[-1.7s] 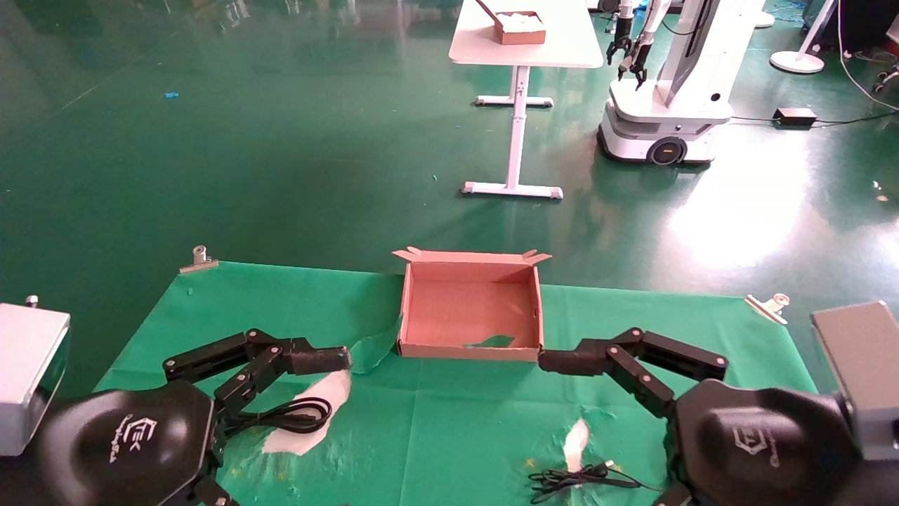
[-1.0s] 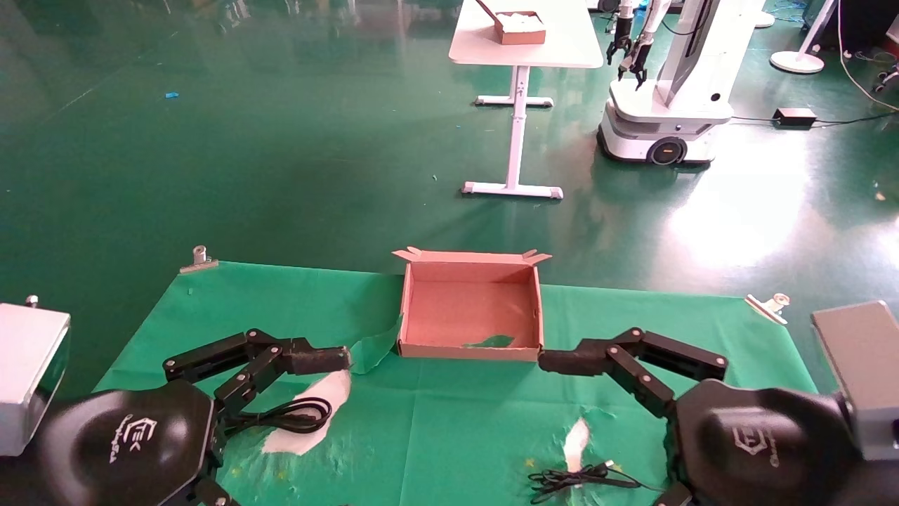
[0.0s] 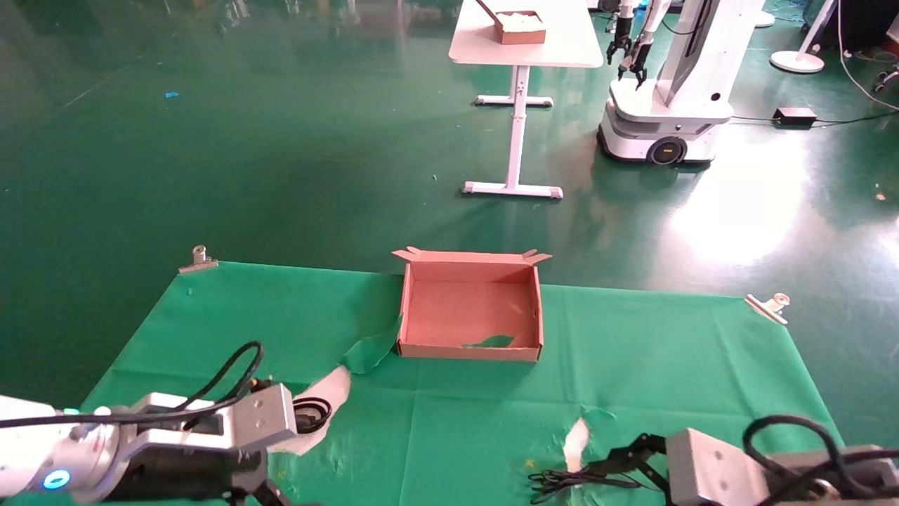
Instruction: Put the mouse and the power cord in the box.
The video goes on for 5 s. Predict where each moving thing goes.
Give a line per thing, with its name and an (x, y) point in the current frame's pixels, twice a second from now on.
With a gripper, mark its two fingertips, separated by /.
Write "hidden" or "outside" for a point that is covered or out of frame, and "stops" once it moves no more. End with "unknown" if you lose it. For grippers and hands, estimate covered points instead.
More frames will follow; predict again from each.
black bundled power cord: (258, 422) (258, 422) (258, 422) (258, 420) (258, 420) (258, 419) (258, 415) (257, 411) (286, 373) (321, 327) (381, 286)
black wired mouse: hidden hidden hidden hidden (705, 478) (705, 478) (705, 478) (705, 478) (701, 460) (695, 437) (677, 391)
robot's left gripper: outside/(311, 448) (288, 480)/(282, 420) (275, 437)/(267, 386) (277, 428)/(267, 378) (278, 426)/(268, 377) (278, 426)/(268, 377) (278, 423)/(270, 379) (279, 415)/(273, 388) (278, 405)/(276, 395) (304, 360)/(302, 352) (405, 283)/(402, 276)
robot's right gripper: outside/(592, 469) outside/(593, 468) outside/(600, 465) outside/(615, 463) (597, 491)/(596, 429) (585, 482)/(587, 425) (583, 478)/(585, 429) (581, 468)/(582, 440) (581, 459)/(581, 450) (595, 405)/(595, 400) (635, 305)/(636, 301)

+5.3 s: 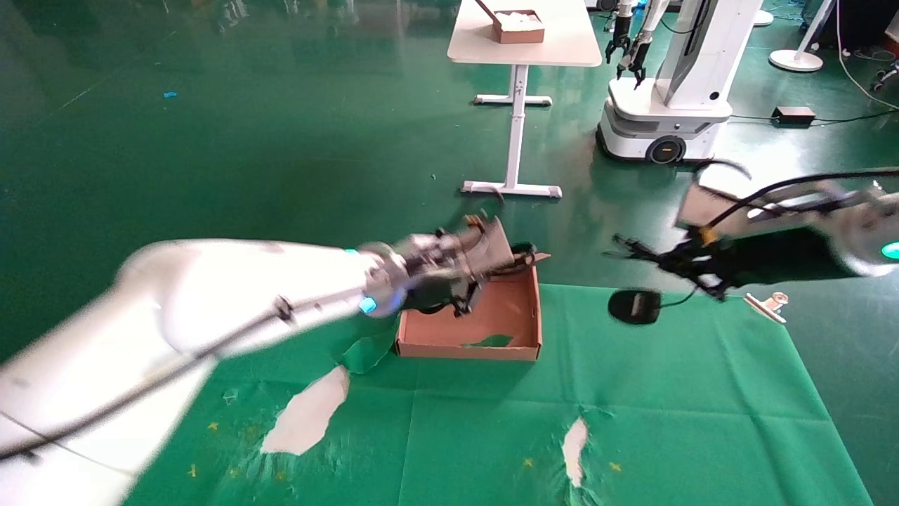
black bundled power cord: (475, 277) (468, 309) (476, 332) stops
black wired mouse: (635, 306) (760, 368) (723, 344) (620, 314) (507, 295) (480, 311) (485, 311) (482, 304) stops
robot's left gripper: (462, 281)/(460, 276) (470, 305)/(470, 301) (469, 306)/(467, 295) (359, 267)/(348, 241) (282, 289)/(263, 248) (280, 295)/(259, 249) (278, 296)/(257, 250) (279, 296)/(258, 250) (279, 296)/(258, 250) (279, 296)/(258, 250) (289, 340)/(265, 297)
robot's right gripper: (669, 266)/(671, 262) (719, 251)/(721, 247) (715, 243)/(717, 238) (622, 228)/(624, 223) (493, 222)/(494, 218) (475, 265)/(475, 261) (488, 276)/(489, 271) (484, 284)/(486, 268) (468, 326)/(478, 290) (462, 354)/(483, 302) (481, 376)/(505, 311)

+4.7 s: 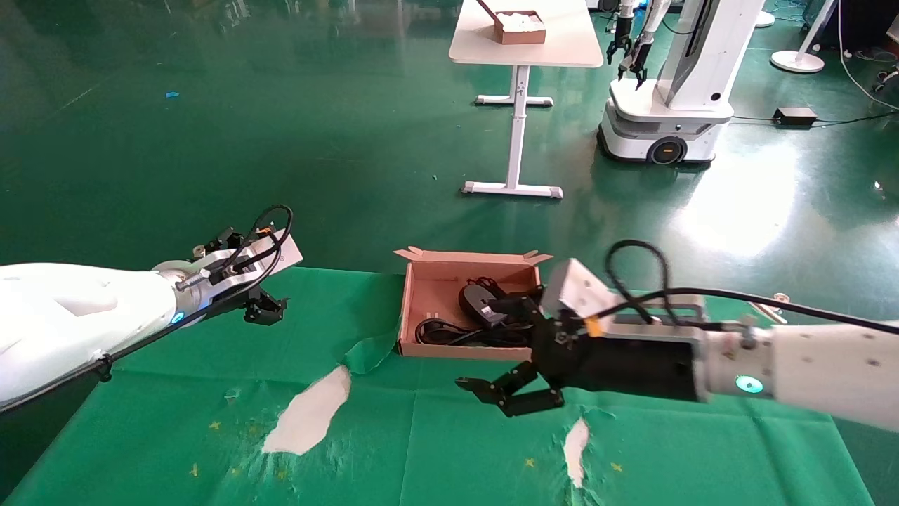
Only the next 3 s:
robot's left gripper: (280, 304)/(259, 258) (302, 373)/(277, 330) (348, 431)/(323, 385) (382, 456)/(362, 394) (356, 488)/(350, 378) outside/(329, 377) (336, 504)/(336, 377)
robot's right gripper: (467, 361)/(490, 305) (497, 395)/(519, 319) (544, 475)/(553, 358) (548, 484)/(555, 363) stops

